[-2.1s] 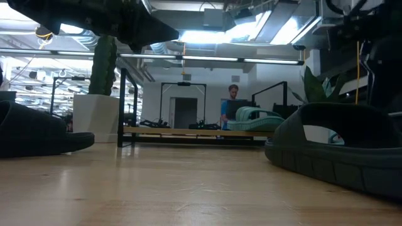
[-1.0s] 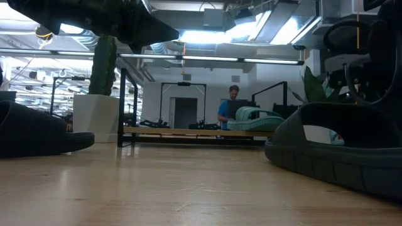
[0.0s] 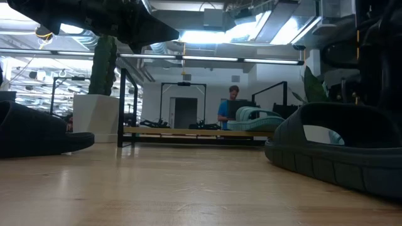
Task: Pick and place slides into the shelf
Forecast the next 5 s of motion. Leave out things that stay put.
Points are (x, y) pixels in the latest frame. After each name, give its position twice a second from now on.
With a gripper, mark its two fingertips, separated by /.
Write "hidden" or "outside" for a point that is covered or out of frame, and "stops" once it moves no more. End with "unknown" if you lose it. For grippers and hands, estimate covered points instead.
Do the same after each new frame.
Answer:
teal slide sandal: (377, 132) (377, 132) (374, 123) (367, 109) (344, 83) (309, 64) (279, 48) (255, 47) (235, 57) (222, 77) (219, 94)
robot's right gripper: (373, 142)/(371, 133) (368, 134)/(368, 133) (374, 98)/(374, 98) (359, 89)/(359, 88) (346, 53)/(346, 53) (306, 28)/(306, 28) (290, 12)/(290, 12) (265, 17)/(265, 16) (243, 33)/(243, 32) (226, 60)/(226, 59) (223, 77)/(223, 77)

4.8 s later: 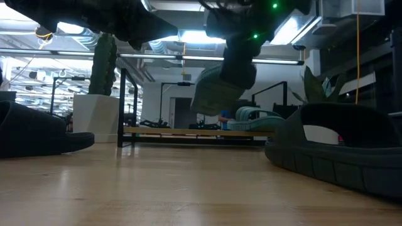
teal slide sandal: (218, 90) (220, 102) (222, 109) (223, 111) (223, 114) (223, 117) stops
robot's left gripper: (177, 31)/(177, 31) (177, 31)/(177, 31) (177, 31)/(177, 31) (177, 31)/(177, 31) (177, 31)/(177, 31) (177, 29)/(177, 29) (175, 26)/(175, 26) (175, 25)/(175, 25) (174, 24)/(174, 24) (169, 10)/(169, 10) outside
robot's right gripper: (223, 68)/(223, 68) (222, 84)/(222, 83) (224, 88)/(224, 88) (225, 93)/(225, 93) (223, 99)/(224, 98) (222, 106)/(222, 105) (223, 111)/(224, 104) (214, 84)/(216, 76) (248, 38)/(248, 35) (289, 32)/(288, 33) (315, 30)/(312, 33)

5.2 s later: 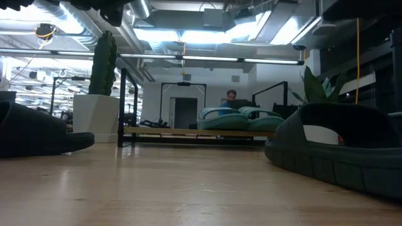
black slide sandal: (345, 151) (345, 151) (345, 151) (345, 151) (345, 151) (345, 151) (345, 151) (345, 151) (344, 149) (337, 136) (311, 55)
robot's left gripper: outside outside outside outside (144, 1)/(144, 1) stops
robot's right gripper: (333, 9)/(326, 14) outside outside outside outside/(375, 74) (373, 89)/(342, 81) (351, 124)/(330, 108) (345, 120)/(335, 111) (334, 120)/(326, 112) (329, 116)/(328, 115) (279, 39)/(279, 38)

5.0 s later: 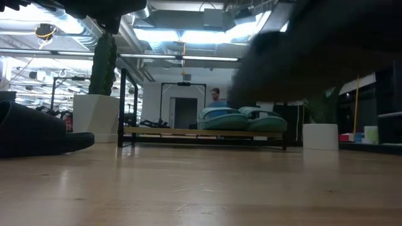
black slide sandal: (311, 55) (239, 48) (199, 71) (181, 48) (182, 68) (182, 96) (182, 98) (183, 105) (184, 106) (184, 108) (185, 111)
robot's left gripper: (144, 2)/(144, 2) outside outside outside outside outside (127, 4)/(127, 4) (125, 12)/(125, 12) stops
robot's right gripper: (279, 39)/(279, 38) (226, 35)/(226, 35) (192, 56)/(192, 56) (185, 32)/(185, 32) (182, 59)/(183, 58) (186, 82)/(186, 82) (188, 84)/(188, 84) (189, 92)/(189, 92) (189, 95)/(189, 95) (185, 94)/(186, 93) (187, 101)/(187, 101)

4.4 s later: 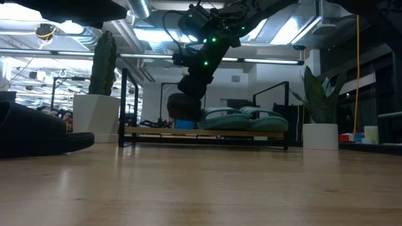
black slide sandal: (184, 107) (185, 110) (186, 113) (187, 116) stops
robot's left gripper: (124, 13)/(124, 13) (124, 13)/(124, 13) (124, 13)/(124, 13) (124, 13)/(124, 13) (124, 13)/(124, 13) (124, 13)/(124, 13) (125, 14)/(125, 14) (127, 15)/(127, 15) outside outside outside
robot's right gripper: (187, 93)/(188, 93) (187, 99)/(187, 98) (192, 100)/(192, 100) (190, 103)/(191, 102) (188, 104)/(189, 103) (192, 110)/(193, 105) (185, 86)/(187, 82) (186, 70)/(186, 70) (225, 38)/(225, 38) (288, 28)/(287, 28) (291, 26)/(290, 27)

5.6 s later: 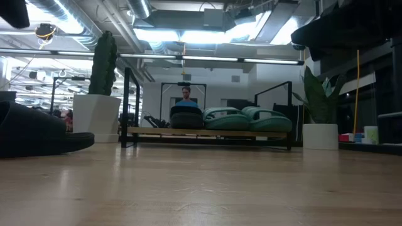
black slide sandal: (30, 132) (30, 132) (30, 132) (30, 132) (30, 132) (30, 132) (31, 132) (33, 132) (46, 114) (85, 58) (138, 39)
robot's left gripper: (21, 31)/(21, 31) (19, 53)/(1, 55) (12, 80)/outside outside (16, 96)/outside (22, 107)/(3, 119) (2, 110)/outside (9, 110)/(5, 112) (27, 94)/(27, 95) (98, 52)/(98, 52) (148, 34)/(148, 34)

